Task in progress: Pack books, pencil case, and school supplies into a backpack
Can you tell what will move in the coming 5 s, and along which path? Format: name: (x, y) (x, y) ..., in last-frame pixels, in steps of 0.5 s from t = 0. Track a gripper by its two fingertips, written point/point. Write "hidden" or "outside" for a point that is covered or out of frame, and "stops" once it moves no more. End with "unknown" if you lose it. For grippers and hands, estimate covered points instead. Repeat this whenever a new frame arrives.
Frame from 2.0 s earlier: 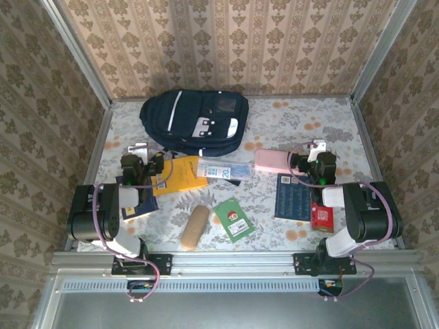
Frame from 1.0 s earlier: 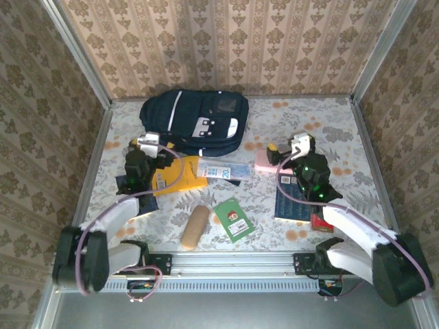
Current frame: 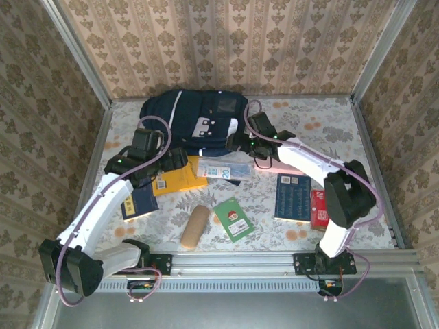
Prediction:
navy blue backpack: (195, 122) (193, 121) (198, 121) (228, 121) (249, 122) (249, 122) (249, 122) (249, 122) (247, 120) (245, 119) (243, 121)
left gripper: (187, 162)/(182, 149) (184, 157)/(179, 146) (180, 154)/(175, 143) (182, 153)/(176, 142) (184, 153)/(179, 142) (187, 154)/(183, 143) (189, 154)/(185, 143) (193, 154)/(189, 143) (206, 153)/(204, 143) (219, 158)/(220, 150) (224, 165)/(227, 155)
right gripper: (227, 147)/(231, 135) (227, 142)/(231, 132) (233, 135)/(237, 128) (266, 126)/(269, 120) (271, 119)/(273, 112) (227, 118)/(229, 106) (224, 121)/(228, 108) (223, 120)/(227, 109) (228, 109)/(231, 105) (231, 103)/(234, 99) (231, 102)/(234, 98)

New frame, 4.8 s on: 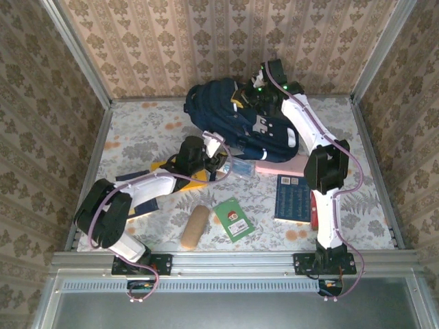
left gripper: (224, 164)/(227, 154) (224, 166)/(227, 157) (223, 168)/(227, 158) (221, 161)/(226, 150) (220, 160)/(225, 149) (214, 156)/(216, 147) (215, 154)/(216, 146) (218, 153)/(219, 145) (220, 152)/(222, 145) (218, 149)/(221, 143) (216, 150)/(219, 145)
right gripper: (232, 101)/(235, 97) (230, 103)/(233, 99) (229, 105)/(232, 101) (228, 105)/(231, 101) (228, 106)/(231, 101) (230, 108)/(233, 103) (236, 123)/(234, 113) (242, 142)/(236, 125) (248, 161)/(238, 137) (250, 156)/(245, 144) (263, 150)/(258, 139)

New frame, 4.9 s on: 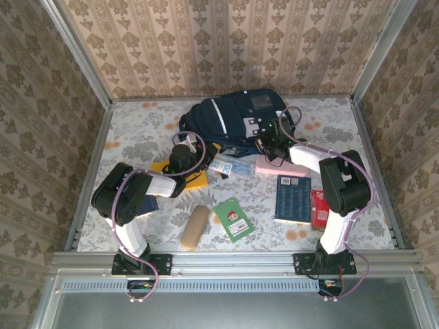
navy blue backpack: (237, 123) (237, 123) (237, 123) (237, 122) (237, 121) (241, 123) (247, 124) stops
left gripper: (217, 150)/(219, 145) (215, 147)/(217, 143) (216, 147)/(218, 143) (216, 147)/(218, 143) (211, 148)/(213, 144) (198, 144)/(199, 140) (190, 136)/(190, 130) (205, 149)/(207, 142) (225, 167)/(229, 160) (226, 166)/(230, 158) (220, 162)/(224, 156)
right gripper: (261, 151)/(257, 141) (270, 148)/(261, 131) (248, 153)/(240, 134) (238, 152)/(233, 139) (238, 150)/(235, 142) (245, 152)/(242, 144) (257, 154)/(254, 146) stops

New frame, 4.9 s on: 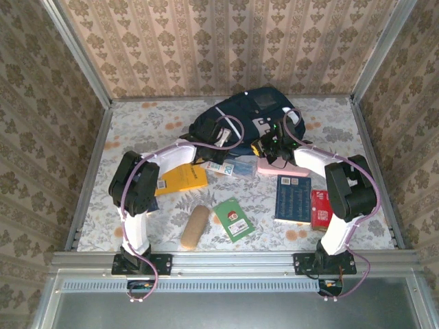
navy blue backpack: (247, 123) (249, 124) (253, 125) (259, 128) (262, 129) (261, 128) stops
clear plastic stationery pouch: (229, 167) (229, 167) (229, 168) (234, 171) (238, 174) (241, 179) (244, 183) stops
pink pencil case: (284, 164) (284, 164) (284, 164) (287, 165) (291, 165) (293, 165) stops
left gripper: (222, 162)/(226, 156) (213, 160)/(217, 154) (215, 158)/(218, 152) (226, 157)/(230, 150) (233, 159)/(238, 151) (228, 158)/(233, 151) (227, 159)/(233, 151) (240, 164)/(246, 155) (241, 163)/(247, 156) (235, 167)/(240, 160) (233, 164)/(238, 158)
right gripper: (255, 153)/(252, 145) (259, 152)/(255, 145) (269, 152)/(261, 140) (272, 155)/(261, 137) (261, 160)/(254, 144) (257, 159)/(253, 148) (263, 155)/(258, 147) (264, 154)/(259, 146) (262, 153)/(257, 145) (260, 153)/(254, 145) (259, 151)/(253, 145)

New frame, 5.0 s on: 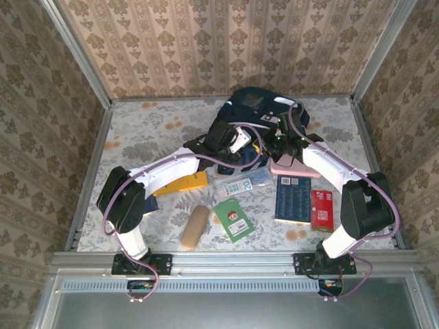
navy blue backpack: (258, 127) (257, 127) (259, 127) (259, 127) (256, 125) (253, 125) (250, 126) (246, 128) (243, 130) stops
left gripper: (233, 164)/(238, 158) (232, 168)/(238, 161) (226, 166)/(232, 160) (224, 165)/(230, 158) (230, 152)/(233, 145) (235, 145)/(236, 138) (237, 150)/(236, 143) (237, 154)/(235, 148) (236, 159)/(235, 153) (237, 162)/(236, 156) (232, 164)/(232, 159)

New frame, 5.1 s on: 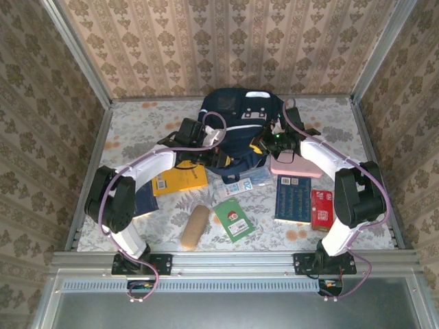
left gripper: (229, 164)/(230, 159) (219, 166)/(221, 161) (215, 163)/(217, 158) (225, 159)/(227, 154) (228, 159)/(229, 154) (229, 159)/(231, 154) (231, 160)/(232, 154) (232, 162)/(232, 156) (232, 159)/(234, 154) (233, 157)/(235, 151) (234, 154)/(236, 148)
right gripper: (255, 151)/(250, 145) (258, 150)/(254, 144) (267, 144)/(256, 134) (264, 150)/(251, 136) (263, 154)/(251, 142) (262, 158)/(252, 147) (261, 161)/(252, 152) (264, 167)/(249, 152) (262, 160)/(250, 148) (260, 152)/(251, 142) (257, 144)/(252, 137)

